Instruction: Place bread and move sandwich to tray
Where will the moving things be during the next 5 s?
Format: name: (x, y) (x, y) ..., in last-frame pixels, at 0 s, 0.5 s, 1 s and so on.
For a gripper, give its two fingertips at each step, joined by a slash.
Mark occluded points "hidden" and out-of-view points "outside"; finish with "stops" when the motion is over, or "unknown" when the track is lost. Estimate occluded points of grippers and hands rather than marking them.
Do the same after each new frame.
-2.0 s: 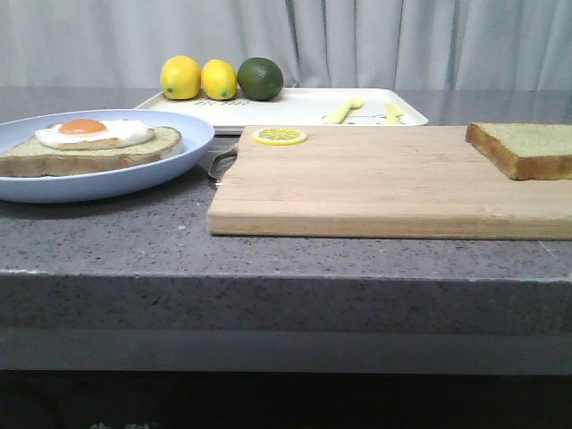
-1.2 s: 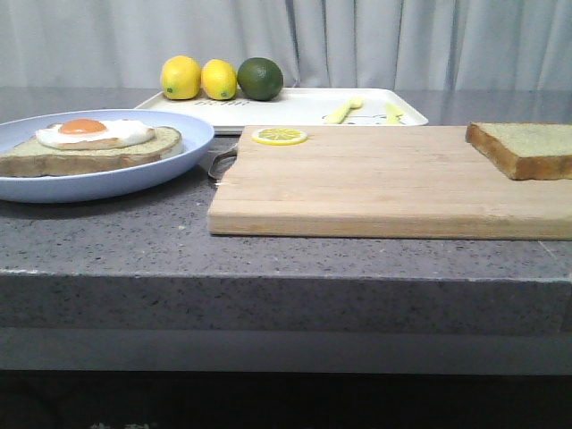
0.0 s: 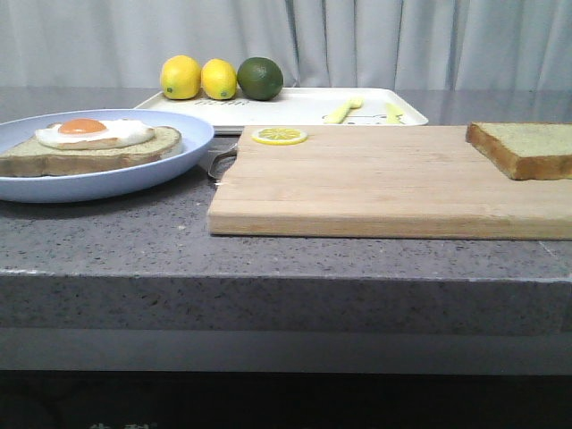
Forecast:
plain bread slice: (540, 150) (540, 150) (540, 150) (540, 150) (540, 150) (540, 150) (540, 150) (542, 143) (512, 94) (369, 30) (138, 9)

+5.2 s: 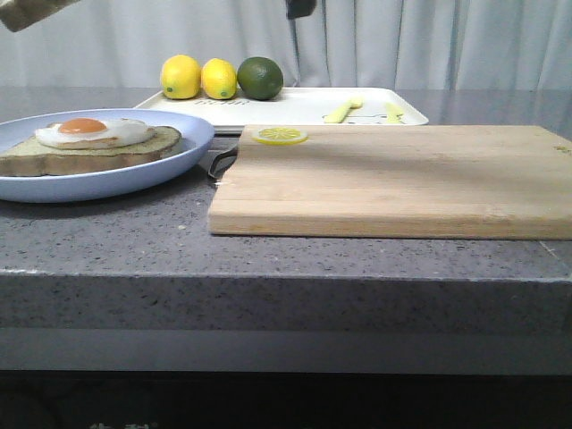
plain bread slice: (47, 0) (66, 82) (72, 105) (77, 109) (82, 112) (87, 115) (87, 115) (87, 115) (87, 115) (89, 115) (121, 71)
light blue plate: (80, 156) (80, 156) (80, 156) (80, 156) (80, 156) (80, 156) (80, 156) (80, 156) (80, 156) (83, 156) (111, 108)
egg-topped bread slice: (88, 154) (88, 154) (88, 154) (88, 154) (88, 154) (88, 154) (88, 154) (88, 154) (88, 154) (90, 153) (118, 107)
fried egg: (95, 134) (95, 134) (95, 134) (95, 134) (95, 134) (95, 134) (95, 134) (95, 134) (95, 134) (97, 134) (124, 90)
right gripper: outside (111, 38)/(128, 60) (111, 62)/(130, 89) outside outside outside outside outside outside outside outside

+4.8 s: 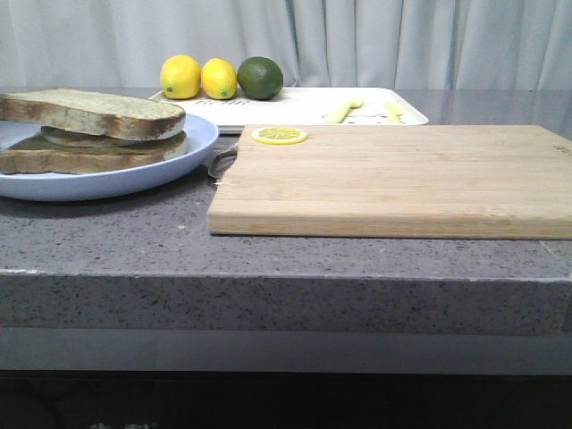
plain bread slice: (91, 114) (161, 15) (201, 31) (219, 74) stops
light blue plate: (86, 155) (143, 47) (199, 65) (214, 98) (215, 103) stops
egg-topped bread slice: (93, 153) (150, 46) (204, 65) (219, 95) (221, 98) stops
fried egg: (99, 133) (156, 32) (204, 50) (218, 86) (219, 90) stops
left gripper: outside (60, 28)/(52, 38) (126, 57)/(119, 67) (146, 81)/(137, 94) outside outside outside outside outside outside outside

